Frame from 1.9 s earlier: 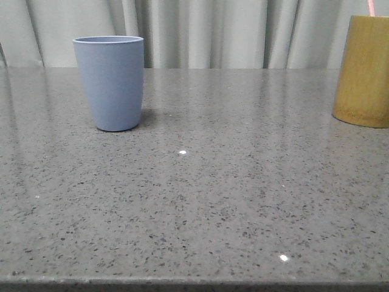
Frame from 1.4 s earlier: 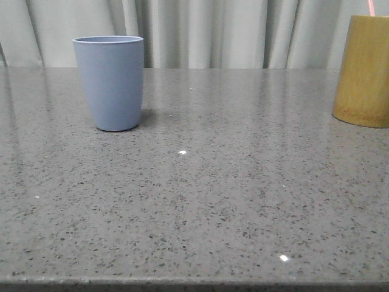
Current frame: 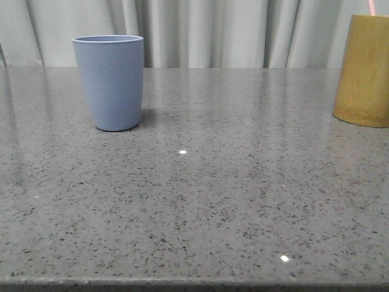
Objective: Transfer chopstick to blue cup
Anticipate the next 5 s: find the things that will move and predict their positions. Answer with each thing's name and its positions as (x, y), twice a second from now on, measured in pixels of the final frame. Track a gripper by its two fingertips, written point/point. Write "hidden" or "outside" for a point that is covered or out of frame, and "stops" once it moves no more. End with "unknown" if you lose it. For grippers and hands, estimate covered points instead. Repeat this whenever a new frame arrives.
blue cup: (111, 82) (111, 82) (111, 82) (111, 82) (110, 82) (117, 70) (173, 61) (209, 64) (216, 75) stops
black gripper: outside outside outside (49, 25)/(94, 23) (68, 63)/(86, 61) (79, 55)/(90, 52) (138, 49)/(149, 46) (177, 55)/(188, 52) (185, 58)/(200, 55) (188, 21)/(216, 15) outside

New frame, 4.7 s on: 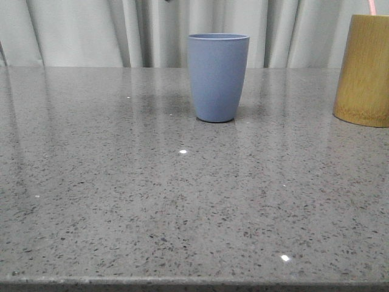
pink chopstick: (373, 18) (373, 18) (373, 18) (373, 18) (373, 18) (373, 18) (372, 17) (380, 11) hidden hidden hidden

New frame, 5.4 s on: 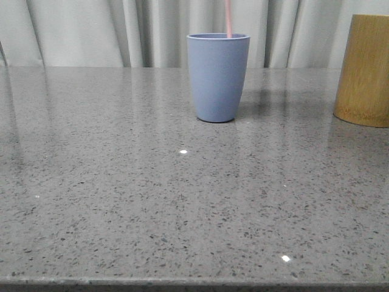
pink chopstick: (229, 17) (205, 26) stops

